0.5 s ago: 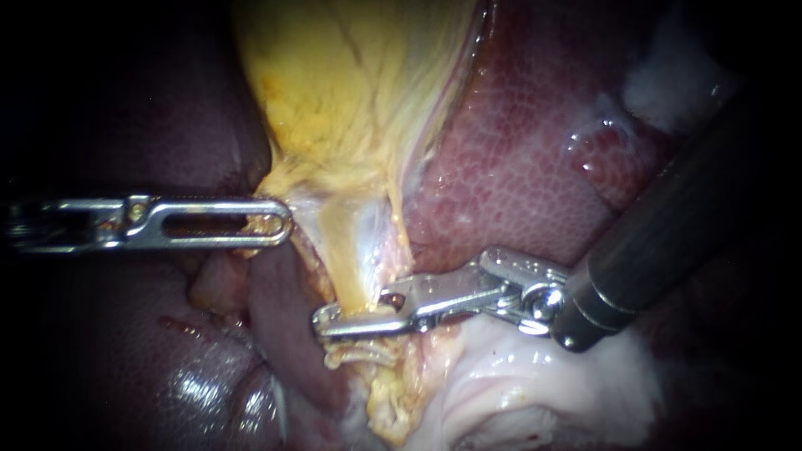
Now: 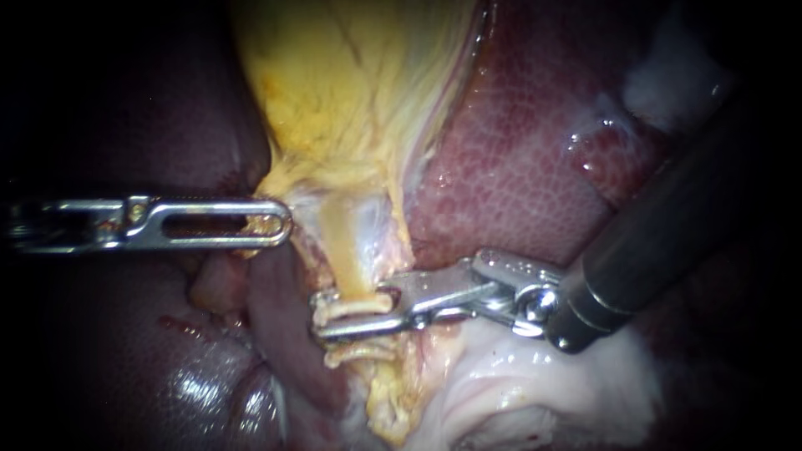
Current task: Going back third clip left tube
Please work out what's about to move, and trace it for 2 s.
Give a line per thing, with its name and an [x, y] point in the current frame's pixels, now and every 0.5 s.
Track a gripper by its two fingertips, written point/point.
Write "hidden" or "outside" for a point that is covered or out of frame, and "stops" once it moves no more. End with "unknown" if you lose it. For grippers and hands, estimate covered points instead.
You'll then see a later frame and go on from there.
white surgical clip: [355, 306] [367, 292] [366, 292] [366, 293] [386, 303]
yellow gallbladder with duct: [357, 128] [358, 130] [358, 130] [358, 130] [383, 134]
left gripper: [292, 222]/[287, 227] [291, 223]/[286, 228] [291, 223]/[286, 228] [294, 224]/[289, 229] [354, 239]/[349, 243]
right gripper: [316, 299]/[320, 335] [392, 262]/[355, 327] [426, 233]/[441, 302] [496, 217]/[514, 289] [494, 219]/[513, 291]

